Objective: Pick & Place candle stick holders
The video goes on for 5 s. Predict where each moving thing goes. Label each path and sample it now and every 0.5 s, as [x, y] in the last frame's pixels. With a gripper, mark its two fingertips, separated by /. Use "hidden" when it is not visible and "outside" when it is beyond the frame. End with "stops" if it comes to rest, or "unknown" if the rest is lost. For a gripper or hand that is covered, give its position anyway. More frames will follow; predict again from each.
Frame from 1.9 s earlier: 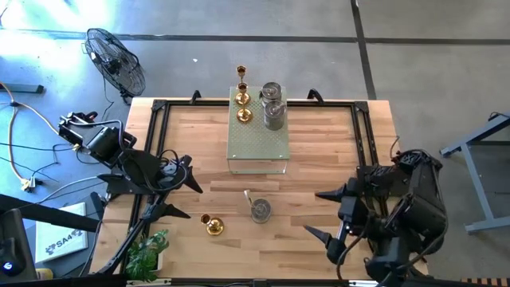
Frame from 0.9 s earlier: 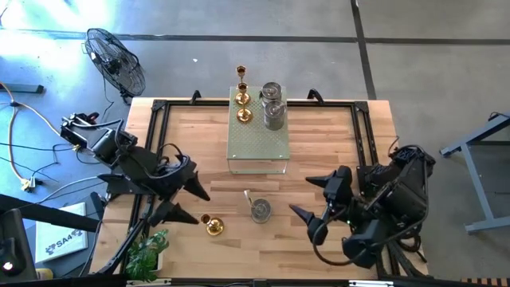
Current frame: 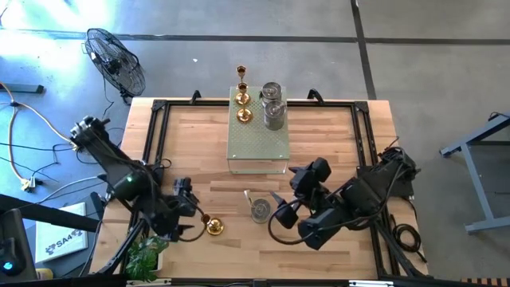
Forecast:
gold candlestick holder: [212, 224] [212, 224] [212, 224] [212, 224] [212, 225] [218, 203] [227, 168] [237, 139] [234, 136] [236, 123] [236, 128]
robot's left gripper: [198, 202]/[194, 225] [203, 207]/[201, 230] [207, 211]/[207, 233] [218, 210]/[219, 227] [217, 217]/[217, 223] [216, 212]/[216, 219] [218, 170]/[219, 175] [228, 133]/[230, 137] [233, 130]/[234, 134] [235, 117]/[236, 121] [240, 123]/[241, 127]
robot's right gripper: [271, 191]/[289, 169] [273, 200]/[288, 176] [276, 207]/[290, 182] [277, 211]/[291, 185] [278, 211]/[291, 185] [278, 209]/[292, 183] [285, 226]/[297, 197] [308, 252]/[317, 219] [310, 248]/[319, 215] [303, 234]/[313, 203] [299, 229]/[311, 199]

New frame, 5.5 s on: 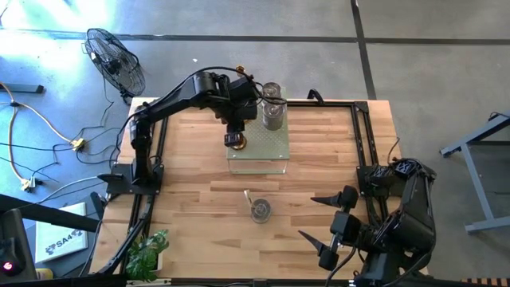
robot's left gripper: [242, 126]/[243, 130] [249, 123]/[249, 127] [256, 119]/[257, 124] [272, 115]/[272, 120] [284, 140]/[281, 146] [278, 171]/[276, 176] [295, 185]/[293, 190] [299, 178]/[298, 184] [300, 171]/[298, 183] [301, 167]/[295, 192] [302, 166]/[294, 195]

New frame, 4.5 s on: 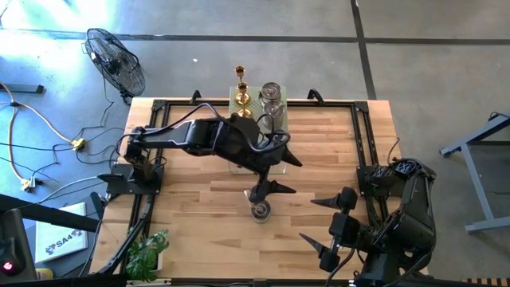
robot's left gripper: [301, 167]/[295, 192] [302, 166]/[294, 195] [301, 170]/[292, 198] [300, 163]/[297, 191] [266, 162]/[264, 191] [219, 164]/[232, 191] [215, 199]/[218, 225] [218, 215]/[216, 241] [219, 204]/[216, 228] [226, 194]/[222, 216] [237, 200]/[232, 222]
robot's right gripper: [300, 232]/[310, 201] [299, 231]/[310, 200] [299, 230]/[310, 199] [300, 230]/[310, 199] [301, 232]/[311, 201] [301, 232]/[311, 201] [302, 232]/[311, 201] [311, 246]/[317, 213] [317, 253]/[323, 219] [307, 230]/[315, 198] [303, 226]/[311, 195]

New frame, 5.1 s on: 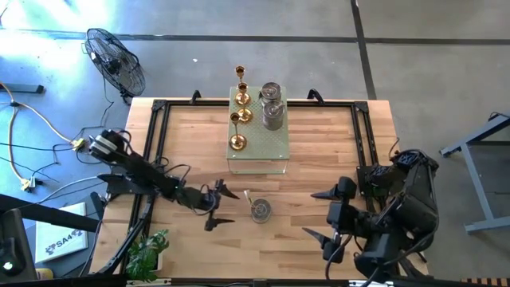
gray glass candle holder with tag: [261, 210] [261, 211] [264, 212] [265, 213] [265, 213] [266, 214] [270, 219] [274, 224] [276, 226] [276, 226] [274, 220]
robot's left gripper: [239, 200]/[235, 222] [254, 202]/[248, 222] [260, 205]/[253, 225] [264, 204]/[258, 225] [265, 202]/[259, 223] [265, 203]/[259, 223] [281, 219]/[271, 238] [285, 223]/[275, 241] [284, 225]/[274, 243] [283, 226]/[274, 242] [280, 220]/[274, 237]
robot's right gripper: [303, 226]/[311, 196] [303, 226]/[311, 196] [302, 226]/[310, 195] [302, 225]/[310, 194] [302, 226]/[310, 195] [302, 225]/[310, 194] [299, 221]/[307, 191] [298, 220]/[307, 191] [296, 216]/[305, 187] [296, 216]/[305, 187] [300, 220]/[307, 190]

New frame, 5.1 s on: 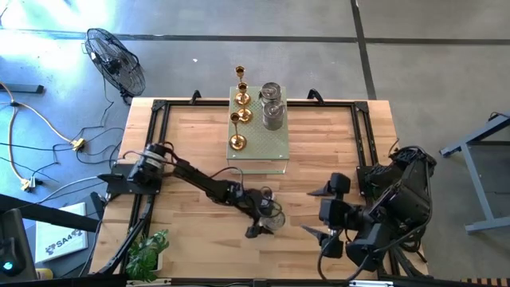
gray glass candle holder with tag: [273, 219] [269, 204] [265, 198] [263, 208] [265, 214] [265, 215] [265, 215] [264, 215] [264, 215] [271, 211] [279, 207]
robot's left gripper: [279, 217]/[273, 235] [277, 200]/[273, 221] [279, 183]/[277, 210] [275, 193]/[267, 227] [283, 200]/[276, 233] [284, 204]/[275, 236] [284, 205]/[275, 236] [284, 205]/[275, 237] [284, 205]/[274, 237] [284, 202]/[276, 236] [265, 182]/[252, 222]
robot's right gripper: [303, 226]/[308, 195] [314, 237]/[321, 205] [312, 252]/[321, 219] [291, 226]/[306, 197] [268, 236]/[278, 204] [263, 233]/[273, 201] [260, 228]/[270, 197] [257, 225]/[266, 194] [258, 222]/[266, 195] [259, 220]/[268, 193] [261, 220]/[270, 192]

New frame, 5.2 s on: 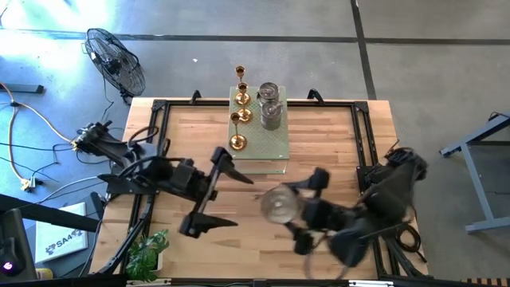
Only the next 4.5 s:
gray glass candle holder with tag: [282, 205] [317, 170] [351, 135] [320, 161] [300, 158] [283, 152] [274, 145] stops
robot's left gripper: [254, 182]/[239, 222] [246, 187]/[234, 224] [247, 190]/[234, 226] [247, 185]/[236, 222] [247, 178]/[239, 215] [247, 173]/[242, 209] [247, 176]/[242, 210] [247, 176]/[242, 210] [247, 180]/[241, 213] [247, 182]/[240, 215]
robot's right gripper: [273, 213]/[282, 183] [326, 164]/[336, 137] [333, 150]/[344, 129] [306, 175]/[311, 158] [288, 169]/[294, 153] [270, 163]/[276, 147] [265, 151]/[274, 136] [265, 148]/[275, 134] [265, 151]/[274, 135] [264, 152]/[273, 136]

